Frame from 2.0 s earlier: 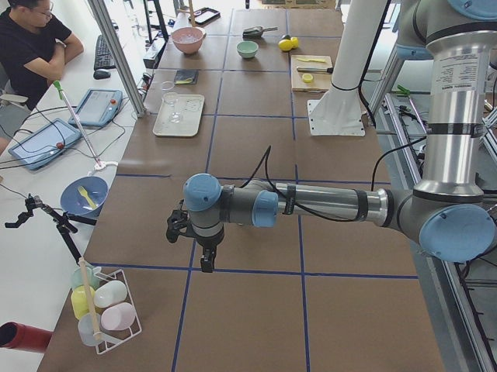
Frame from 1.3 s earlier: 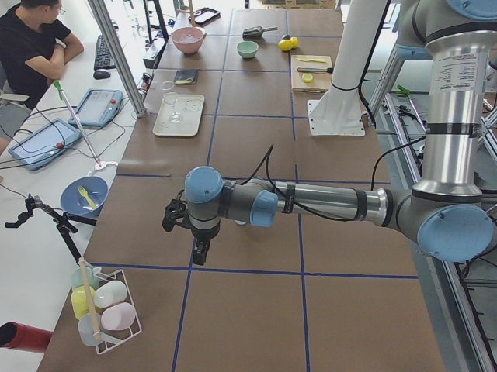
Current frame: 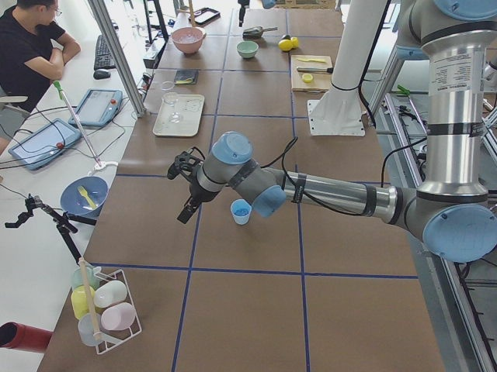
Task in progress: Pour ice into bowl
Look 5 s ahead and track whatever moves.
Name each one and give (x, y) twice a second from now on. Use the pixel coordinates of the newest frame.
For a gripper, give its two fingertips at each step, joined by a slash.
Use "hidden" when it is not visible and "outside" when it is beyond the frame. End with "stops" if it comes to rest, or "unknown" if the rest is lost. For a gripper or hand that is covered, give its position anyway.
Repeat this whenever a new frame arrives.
green bowl: (248, 50) (248, 50) (248, 50) (248, 49) (251, 45) (252, 40) (240, 36) (233, 49) (235, 67) (240, 82) (242, 87)
left gripper: (181, 222)/(182, 219) (184, 218)/(185, 215) (186, 213)/(188, 210) (186, 213)/(188, 210) (191, 217)/(193, 214) (198, 222)/(201, 216) (218, 225)/(228, 201) (242, 221)/(245, 196) (253, 221)/(253, 197) (251, 224)/(252, 201) (245, 226)/(247, 202)
right gripper: (240, 27)/(241, 26) (245, 37)/(247, 35) (251, 46)/(253, 44) (253, 47)/(255, 46) (253, 43)/(255, 41) (252, 38)/(253, 36) (241, 34)/(242, 33) (237, 47)/(238, 45) (240, 64)/(241, 62) (244, 79)/(246, 77) (246, 84)/(247, 83)

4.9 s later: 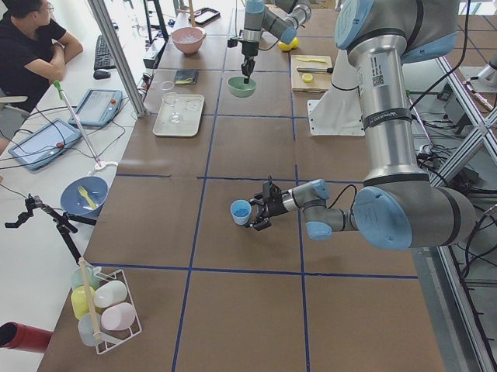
light blue cup: (241, 212) (240, 211) (239, 210) (237, 207) (230, 194) (224, 181) (220, 173) (218, 165) (218, 150) (224, 144) (230, 138)
green bowl: (241, 87) (242, 89) (242, 91) (243, 93) (244, 102) (244, 110) (243, 122) (240, 135) stops
left gripper: (245, 226)/(248, 202) (243, 224)/(245, 202) (239, 222)/(242, 201) (234, 220)/(238, 198) (227, 206)/(232, 186) (220, 192)/(225, 174) (215, 182)/(221, 165) (213, 174)/(220, 158) (212, 158)/(219, 143) (218, 148)/(224, 137) (224, 138)/(230, 132)
right gripper: (245, 84)/(247, 82) (246, 86)/(247, 84) (246, 88)/(248, 86) (247, 90)/(249, 88) (247, 98)/(249, 96) (248, 106)/(249, 104) (246, 116)/(248, 114) (243, 126)/(246, 122) (235, 115)/(242, 107) (232, 101)/(238, 96) (230, 88)/(233, 85)

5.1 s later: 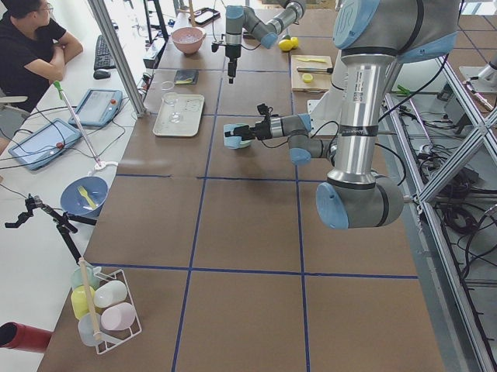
light blue cup: (232, 136) (235, 135) (235, 131) (235, 127) (236, 123) (236, 120) (236, 126) (237, 139) (238, 155) (239, 169) (237, 181)
left gripper: (226, 135)/(231, 130) (230, 129)/(236, 137) (231, 124)/(238, 136) (231, 118)/(239, 135) (231, 114)/(240, 133) (231, 111)/(241, 130) (231, 116)/(241, 135) (231, 130)/(241, 146) (230, 151)/(238, 155) (229, 170)/(237, 165) (230, 188)/(238, 175)
right gripper: (230, 84)/(232, 82) (233, 82)/(234, 81) (233, 82)/(235, 81) (233, 82)/(235, 81) (233, 83)/(235, 81) (234, 84)/(236, 82) (235, 85)/(237, 84) (236, 87)/(238, 85) (239, 90)/(240, 89) (240, 93)/(242, 91) (241, 94)/(243, 93)

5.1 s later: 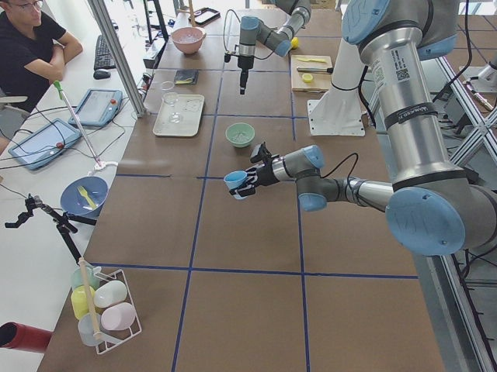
light blue cup: (237, 184) (232, 189) (233, 195) (235, 202) (237, 206) stops
left gripper: (231, 193)/(238, 177) (228, 200)/(234, 182) (230, 207)/(235, 187) (232, 214)/(237, 193) (234, 217)/(237, 196) (235, 210)/(236, 189) (236, 204)/(235, 182) (220, 192)/(222, 171) (215, 192)/(219, 172) (213, 194)/(218, 174) (210, 196)/(217, 177)
right gripper: (241, 95)/(243, 93) (242, 95)/(244, 94) (244, 97)/(245, 95) (246, 99)/(247, 97) (247, 101)/(249, 100) (248, 105)/(250, 104) (248, 109)/(251, 108) (242, 123)/(244, 121) (242, 126)/(244, 124) stops

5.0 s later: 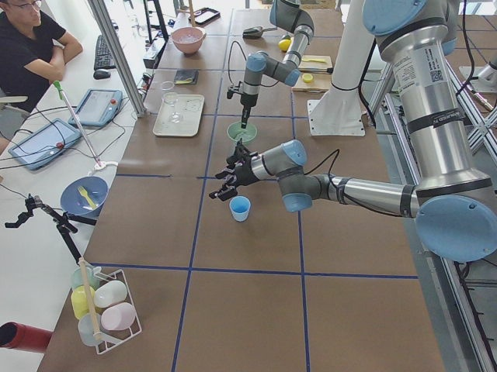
green bowl: (241, 133) (240, 110) (239, 87) (242, 64) (245, 54) (248, 53) stops
left gripper: (210, 196)/(217, 177) (206, 207)/(210, 195) (202, 218)/(203, 213) (192, 227)/(190, 221) (186, 231)/(184, 223) (186, 232)/(183, 225) (185, 234)/(183, 226) (190, 243)/(188, 236) (197, 256)/(196, 250) (204, 269)/(204, 264) (207, 272)/(207, 268)
right gripper: (243, 129)/(245, 127) (241, 106)/(243, 104) (239, 83)/(241, 82) (241, 61)/(243, 60) (244, 48)/(246, 46) (246, 41)/(248, 40) (248, 34)/(250, 33) outside outside outside outside

